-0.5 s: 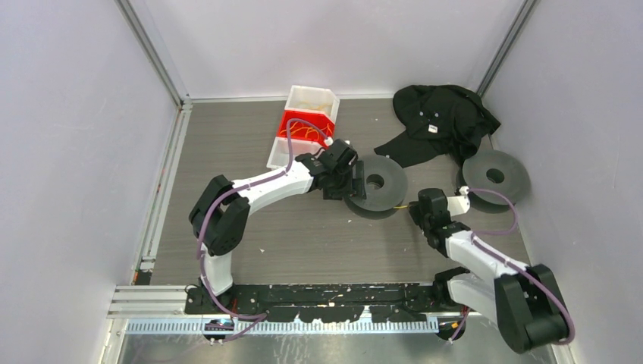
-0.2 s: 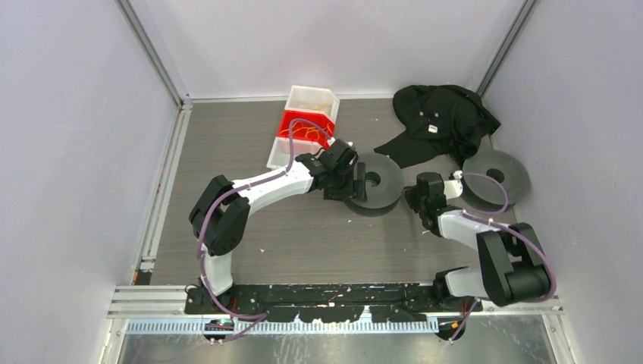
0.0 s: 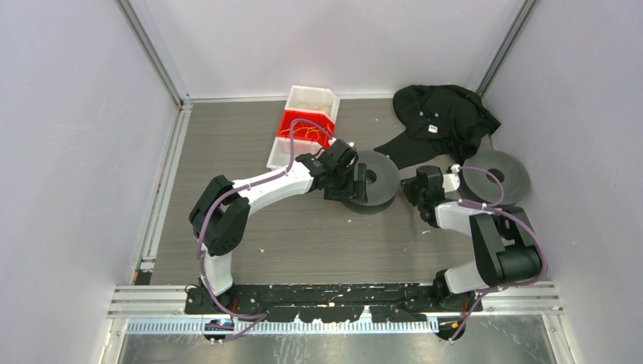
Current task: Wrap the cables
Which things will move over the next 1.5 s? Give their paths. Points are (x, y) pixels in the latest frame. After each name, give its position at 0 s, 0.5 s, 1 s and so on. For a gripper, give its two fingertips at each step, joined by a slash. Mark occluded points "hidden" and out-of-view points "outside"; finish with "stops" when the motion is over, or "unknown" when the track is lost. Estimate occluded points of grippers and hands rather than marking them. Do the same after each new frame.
robot's left gripper: (343, 199)/(365, 199) (342, 194)/(365, 195) (325, 165)/(351, 170) (276, 176)/(306, 180)
robot's right gripper: (402, 181)/(404, 185) (408, 169)/(413, 179) (440, 135)/(463, 156) (459, 169)/(487, 191)

